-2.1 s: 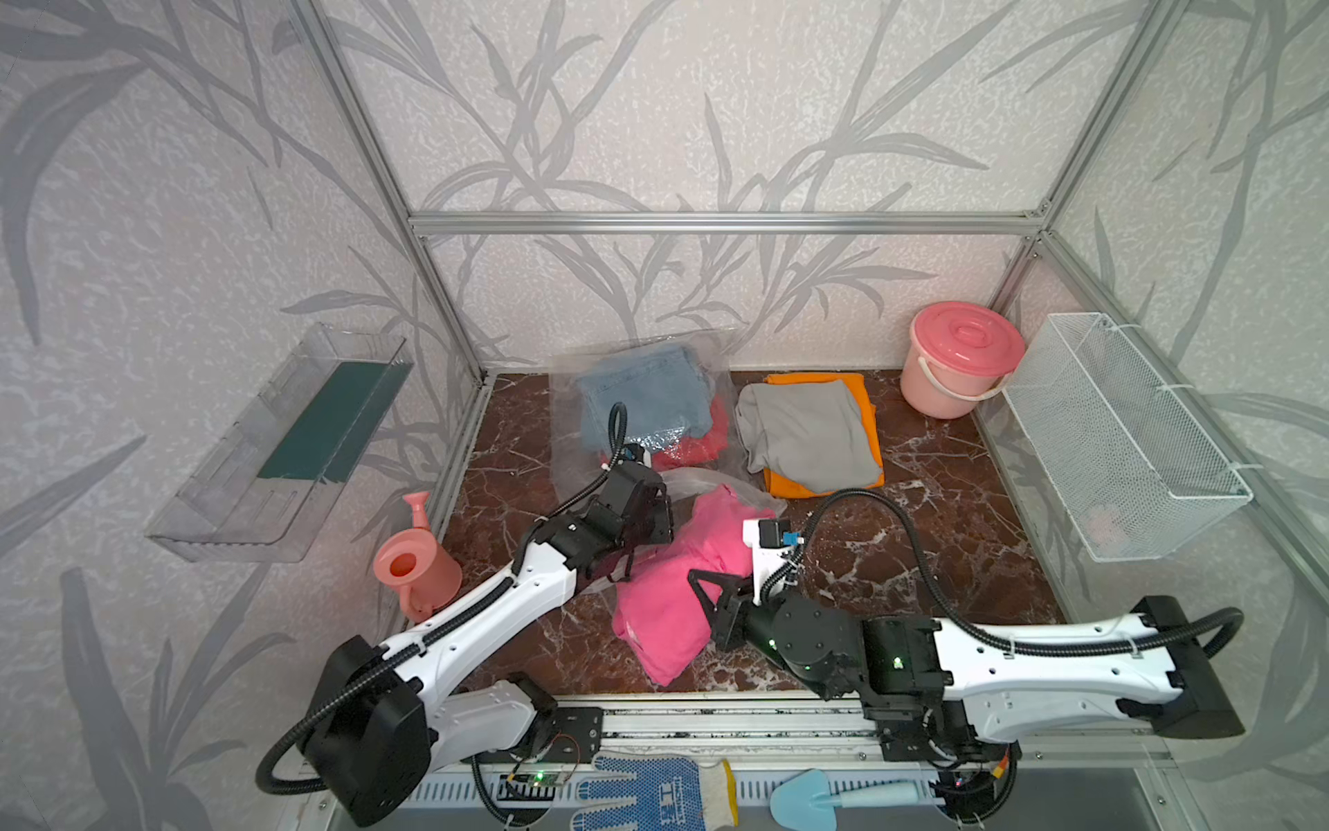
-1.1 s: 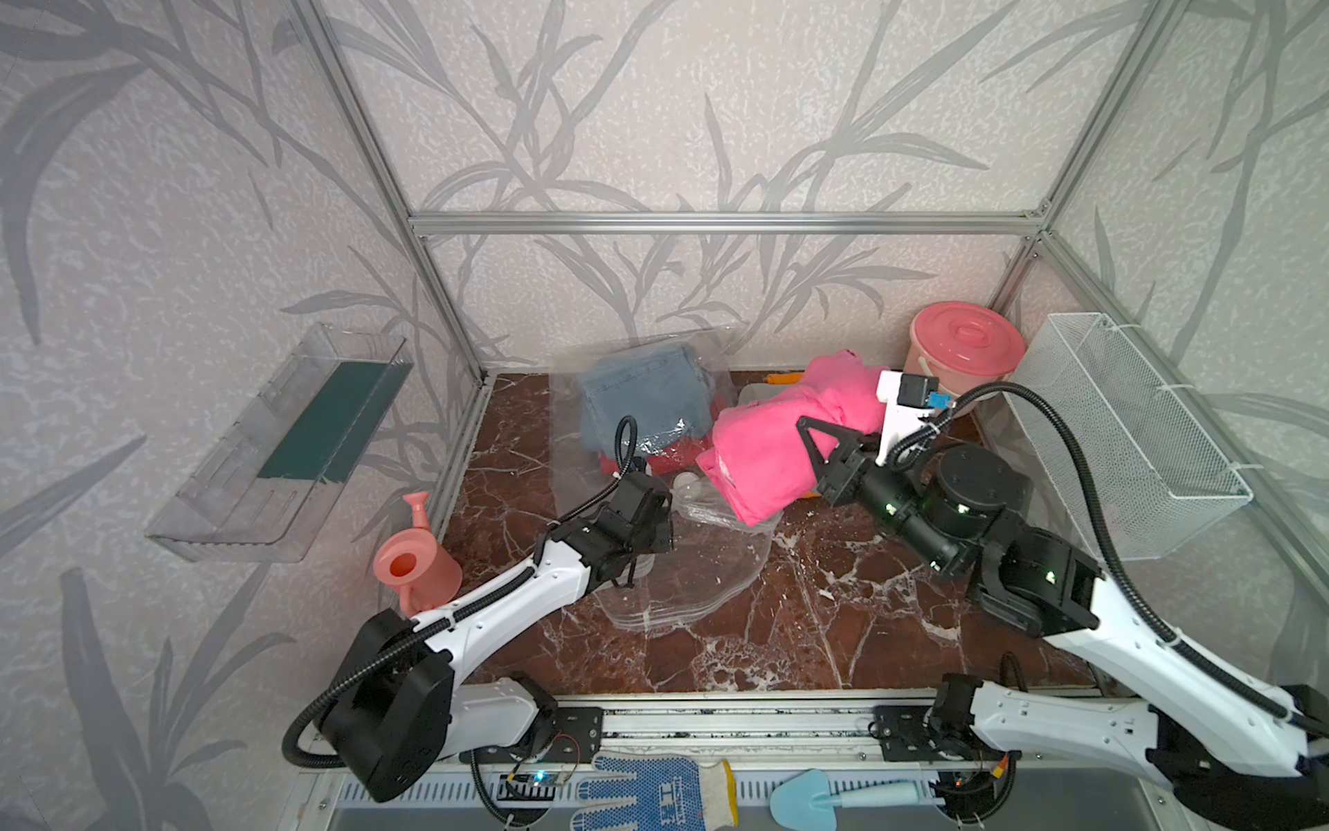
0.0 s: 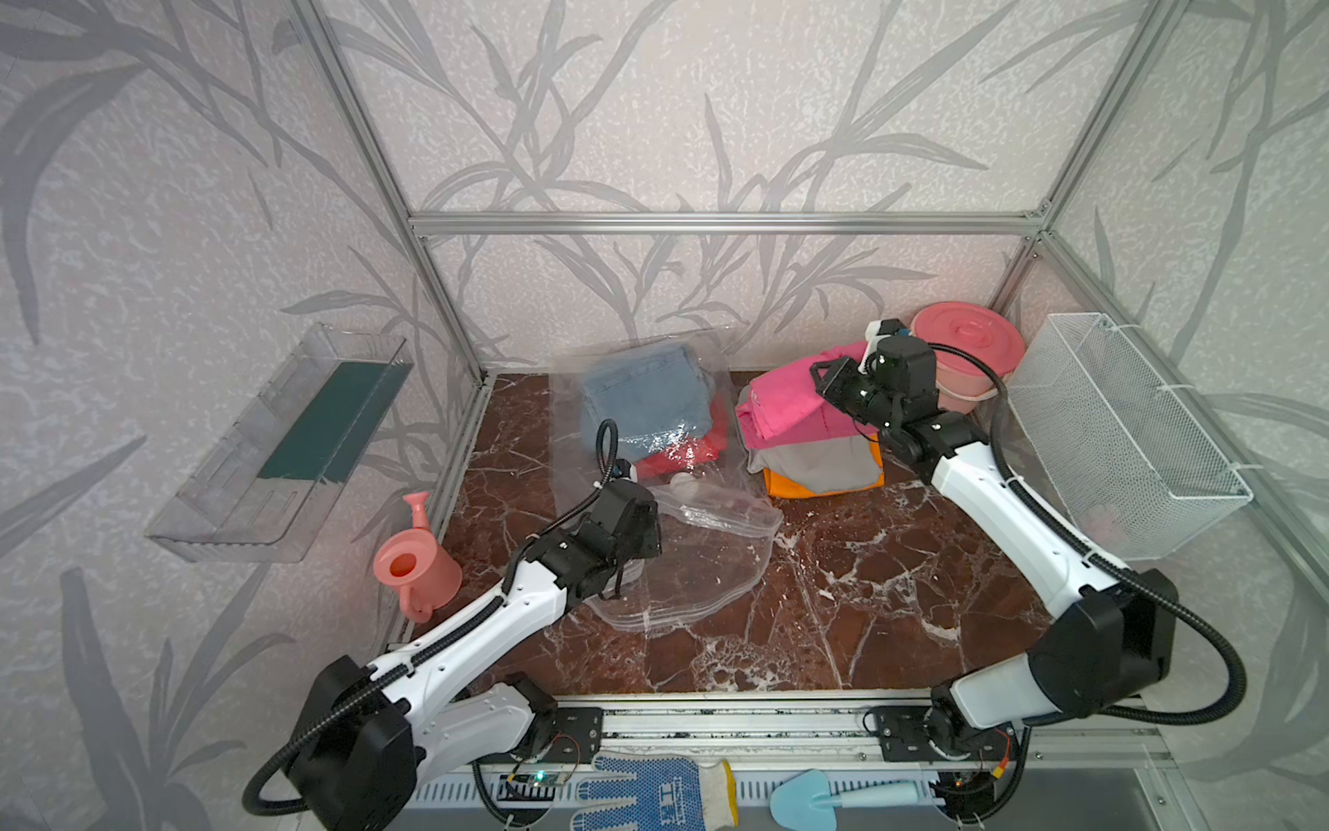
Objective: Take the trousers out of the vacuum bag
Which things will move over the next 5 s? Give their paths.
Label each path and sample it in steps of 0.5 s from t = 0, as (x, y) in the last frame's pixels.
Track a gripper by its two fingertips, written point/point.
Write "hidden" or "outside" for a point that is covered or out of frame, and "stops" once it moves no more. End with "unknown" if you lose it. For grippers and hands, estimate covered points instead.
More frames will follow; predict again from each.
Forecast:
pink folded trousers: (804, 401) (795, 357) (793, 357) (797, 404) (799, 419) (801, 431) stops
robot's right gripper: (811, 366)/(816, 370) (805, 324)/(810, 329) (802, 326)/(806, 331) (817, 391)/(821, 395) (825, 450)/(829, 455) (832, 454)/(860, 487) (831, 415)/(868, 440) (799, 428)/(833, 450) (808, 413)/(842, 434) (787, 481)/(823, 496) (747, 531)/(785, 530)

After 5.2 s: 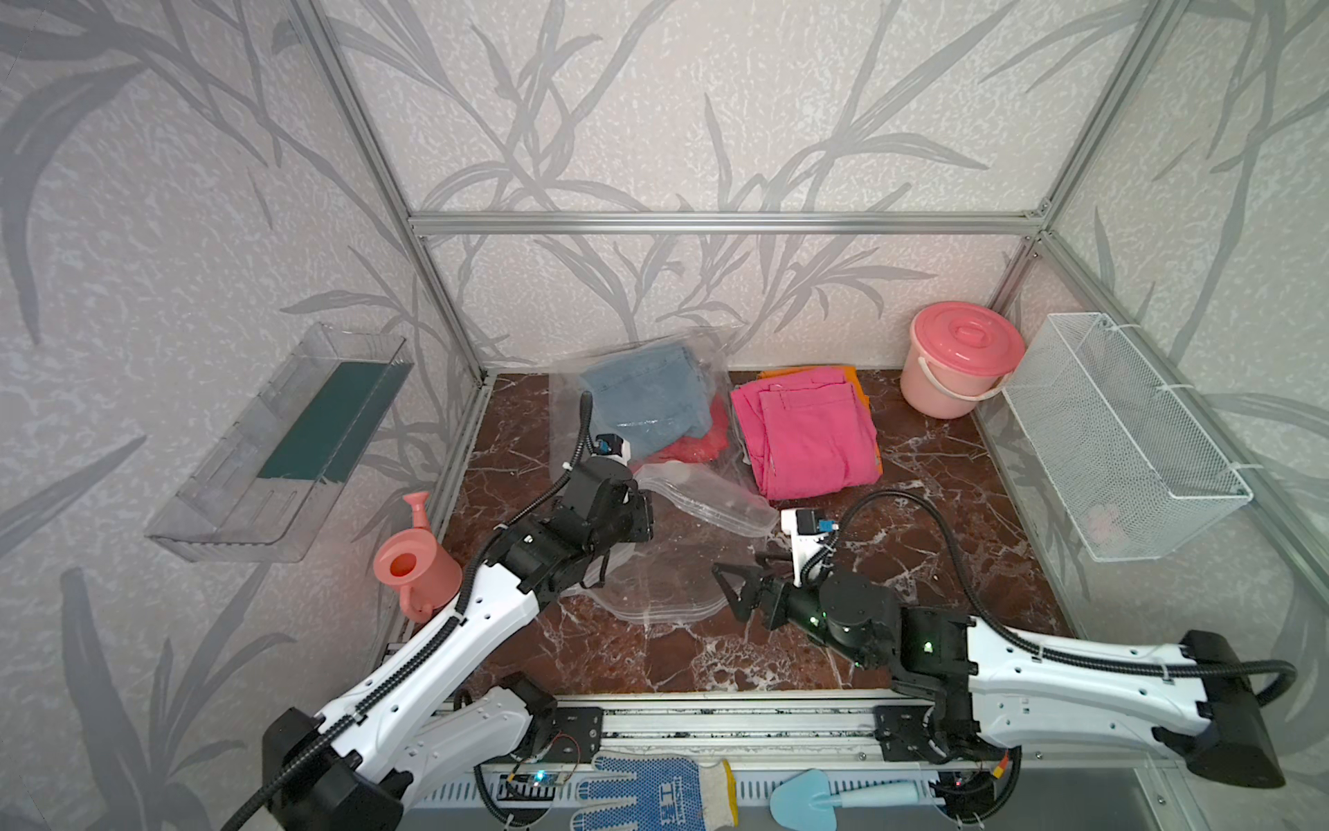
robot's left gripper: (642, 500)/(643, 500) (644, 493)/(646, 493) (644, 489)/(646, 489) (646, 489)/(648, 489) (650, 488)/(651, 489) (652, 488)/(653, 488) stops
robot's right gripper: (714, 569)/(754, 558) (660, 596)/(705, 585) (627, 603)/(671, 596) (634, 568)/(676, 572) (611, 549)/(653, 556) (629, 518)/(669, 528) (602, 539)/(643, 546) (648, 508)/(687, 519) (642, 486)/(682, 498) (610, 494)/(649, 505) (626, 482)/(664, 496)

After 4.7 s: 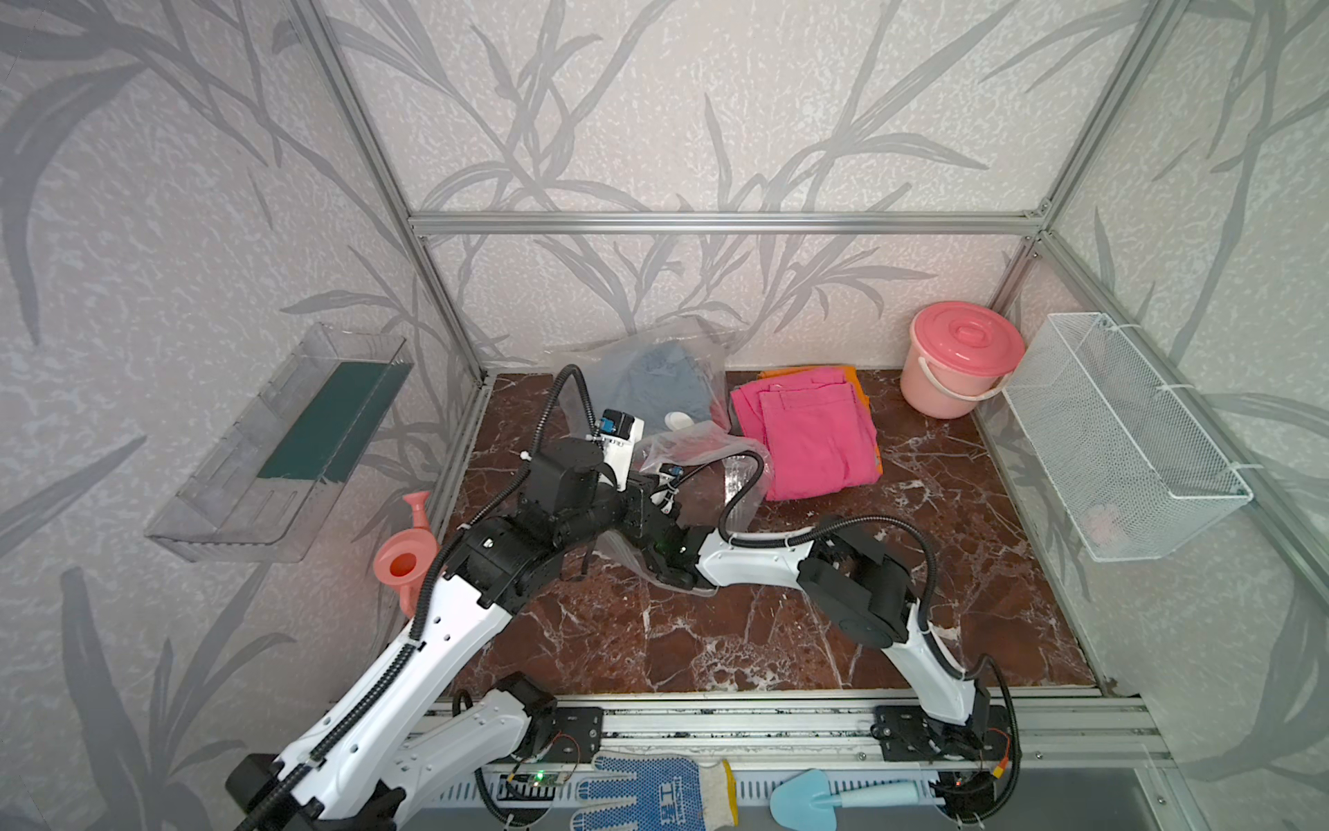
robot's right gripper: (614, 482)/(652, 495) (639, 494)/(676, 507) (628, 473)/(664, 487) (626, 454)/(660, 471) (633, 474)/(665, 490) (617, 508)/(652, 521) (615, 525)/(652, 536) (608, 495)/(645, 508) (634, 469)/(668, 484) (656, 470)/(689, 487) (652, 461)/(683, 478)

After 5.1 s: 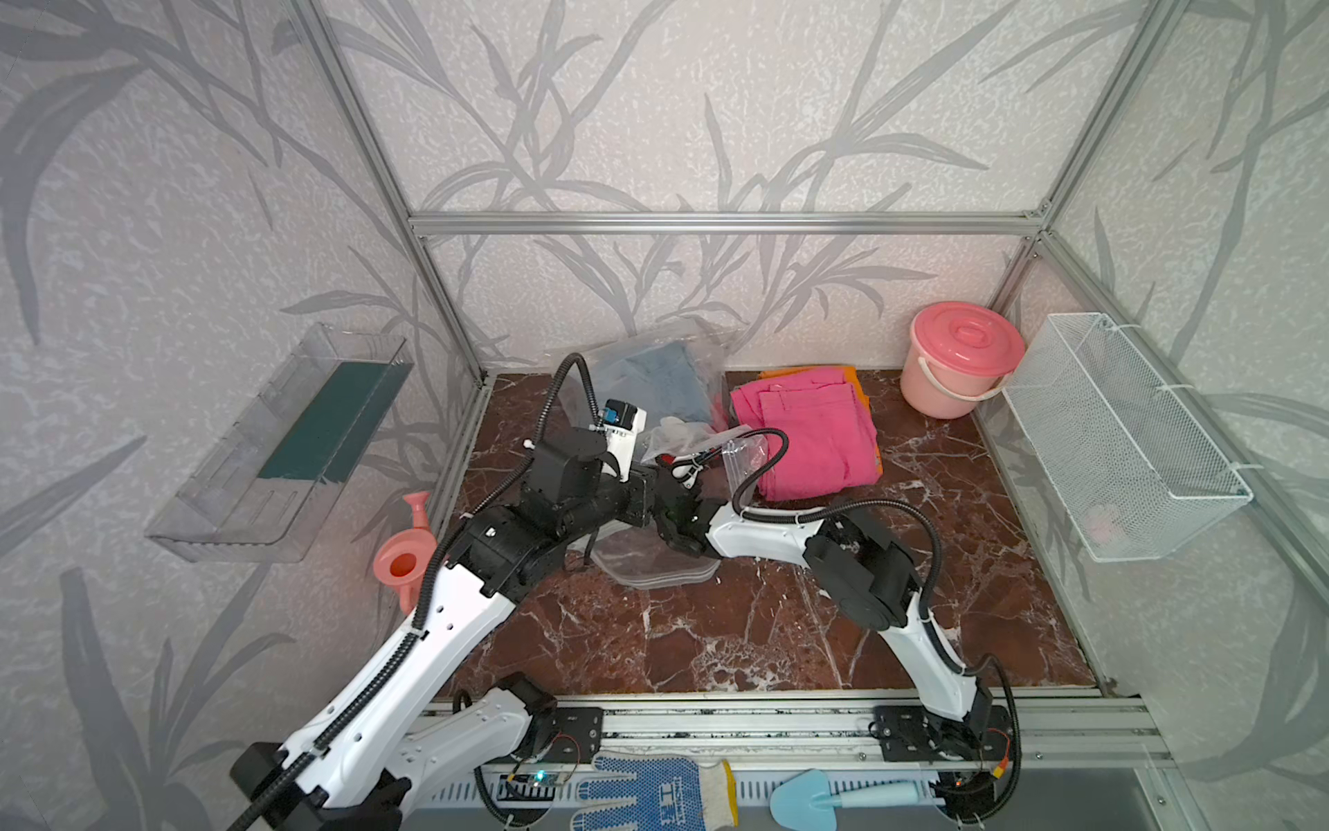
clear plastic vacuum bag: (658, 449) (657, 449) (655, 447) (654, 447) (656, 450) (656, 458) (656, 468) (658, 482) (658, 487) stops
blue folded garment: (646, 393) (646, 393) (646, 391) (646, 391) (649, 394) (651, 406) (651, 420) (650, 440) (647, 451) (646, 463) (647, 470)
red folded garment: (681, 438) (681, 438) (681, 438) (681, 438) (686, 443) (687, 457) (687, 473) (683, 497) (681, 508) (676, 523) (670, 534)
robot's right gripper: (648, 451)/(678, 469) (647, 454)/(675, 472) (648, 450)/(675, 469) (656, 452)/(663, 458) (661, 456)/(663, 458) (657, 468)/(659, 470) (667, 482)/(669, 484) (643, 509)/(645, 510) (650, 513)/(653, 514) (659, 518)/(662, 518) (643, 537)/(646, 538)

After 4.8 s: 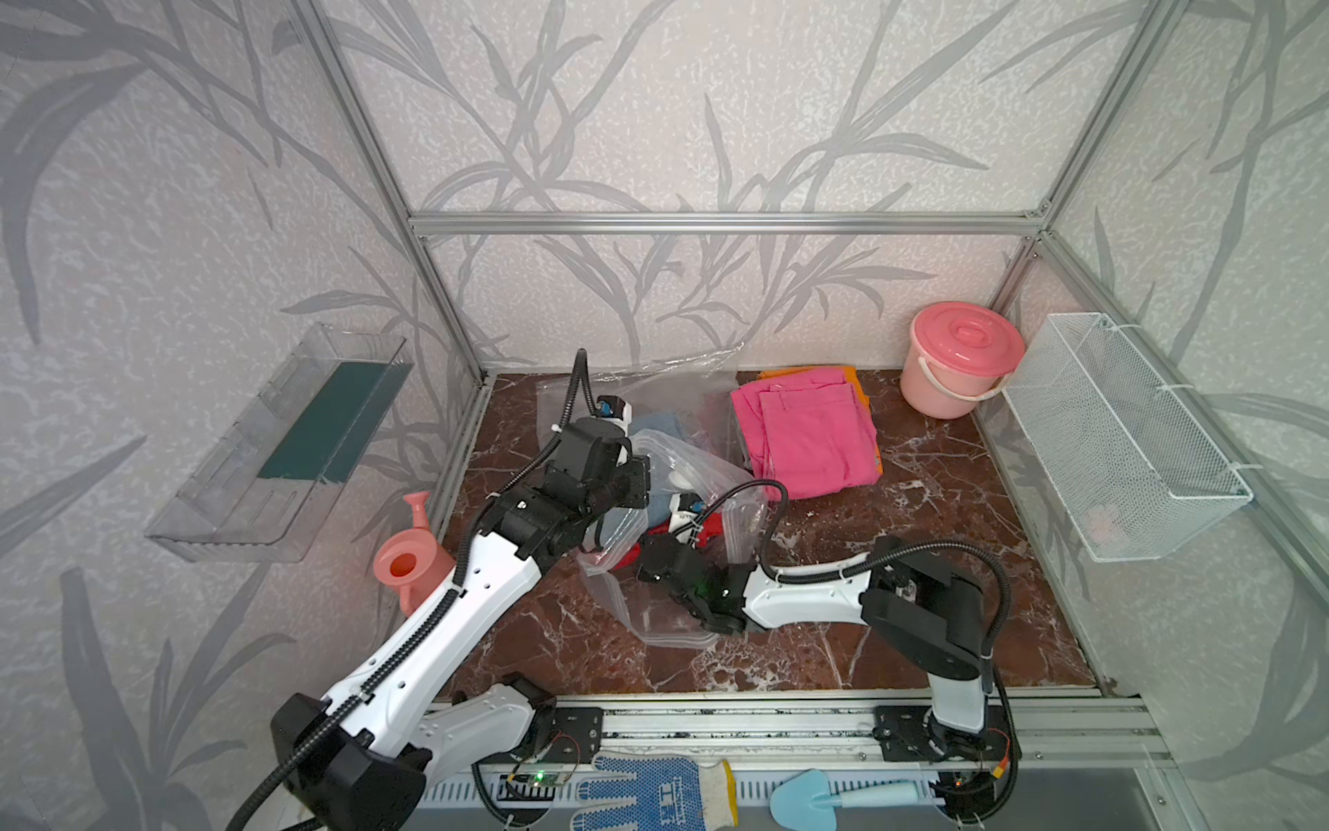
robot's left gripper: (638, 464)/(640, 464) (636, 464)/(638, 464) (630, 454)/(631, 454) (623, 441)/(625, 441) (626, 462)/(627, 462) (617, 495)/(619, 494) (614, 493)/(616, 493) (614, 486)/(615, 486) stops
robot's right gripper: (639, 540)/(641, 541) (652, 535)/(654, 536) (655, 523)/(658, 524) (665, 543)/(669, 544) (651, 537)/(677, 546) (646, 523)/(672, 532) (642, 527)/(671, 535) (640, 523)/(668, 532) (631, 505)/(657, 514) stops

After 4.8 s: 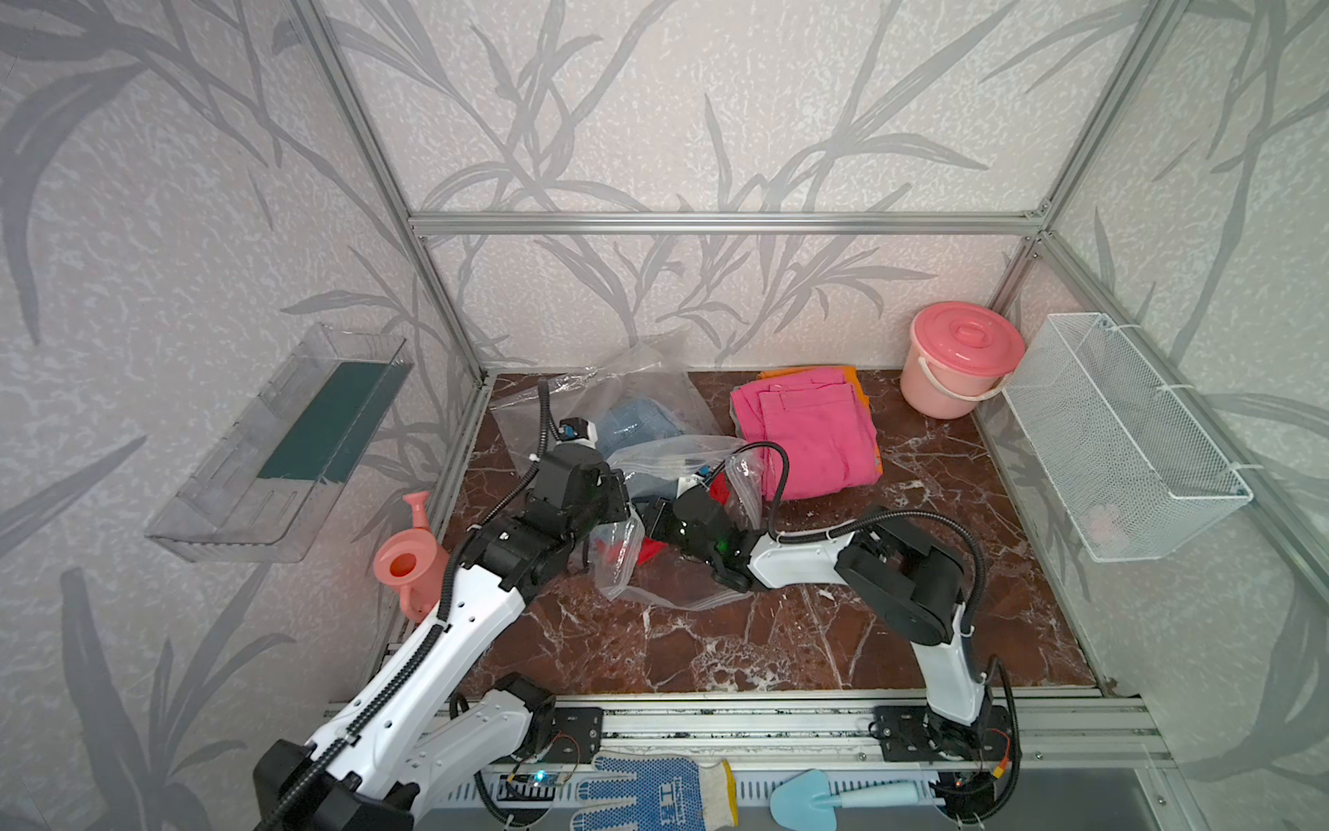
blue folded garment: (640, 457) (641, 459) (643, 461) (643, 461) (637, 457) (628, 453) (631, 462) (633, 472) (639, 481) (644, 485) (646, 489)
robot's left gripper: (613, 479)/(614, 478) (610, 478)/(611, 478) (611, 476)/(612, 476) (611, 477)/(612, 476) (609, 477)/(611, 477) (603, 454)/(605, 454) (598, 441)/(600, 440) (597, 439)/(598, 439) (599, 441)/(601, 441) (599, 443)/(601, 443) (599, 425)/(600, 424)
robot's right gripper: (632, 500)/(651, 507) (631, 492)/(638, 495) (640, 486)/(647, 488) (642, 499)/(657, 505) (630, 485)/(640, 490) (625, 461)/(633, 464) (635, 478)/(643, 480) (633, 476)/(642, 478) (645, 483)/(654, 484) (652, 468)/(661, 469) (641, 486)/(651, 487)

